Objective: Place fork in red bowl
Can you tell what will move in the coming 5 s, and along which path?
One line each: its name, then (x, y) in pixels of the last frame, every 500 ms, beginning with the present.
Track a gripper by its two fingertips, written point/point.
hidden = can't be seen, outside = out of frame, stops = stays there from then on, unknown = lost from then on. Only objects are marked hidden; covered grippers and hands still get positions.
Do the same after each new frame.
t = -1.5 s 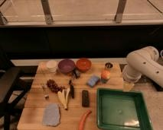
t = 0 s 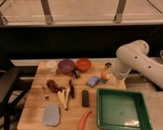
robot's right gripper: (118, 87)/(106, 75) (109, 87)/(94, 78) (105, 84)/(90, 77) (86, 80)/(71, 76) (71, 79)/(55, 77) (70, 80)/(54, 78) (55, 82)/(39, 83) (46, 89)/(30, 91) (47, 94)/(32, 96) (50, 96)/(36, 99) (49, 97)/(41, 99)

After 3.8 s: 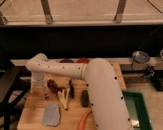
metal fork: (45, 92) (45, 92) (45, 92) (44, 92) (43, 93) (42, 93) stops
robot's right gripper: (47, 92)/(31, 94) (48, 96)/(34, 98) (50, 97)/(38, 99) (46, 97)/(44, 98) (45, 98)/(44, 99) (44, 96)/(43, 97) (45, 88)/(38, 89) (47, 88)/(30, 89) (46, 93)/(29, 94) (48, 93)/(32, 95) (46, 94)/(34, 96)

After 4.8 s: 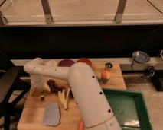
metal fork: (42, 93) (42, 94) (41, 94) (40, 95) (44, 88) (52, 73) (64, 61) (70, 59) (74, 61) (80, 60) (82, 62)
robot's right gripper: (47, 94)/(32, 96) (43, 94)/(38, 94) (41, 95)/(40, 95) (42, 95)/(40, 95) (44, 88)/(43, 88) (50, 73)/(49, 73) (67, 59)/(66, 58) (72, 61)/(71, 60) (73, 61)/(72, 60) (82, 60)/(81, 59) (88, 64)/(81, 58)

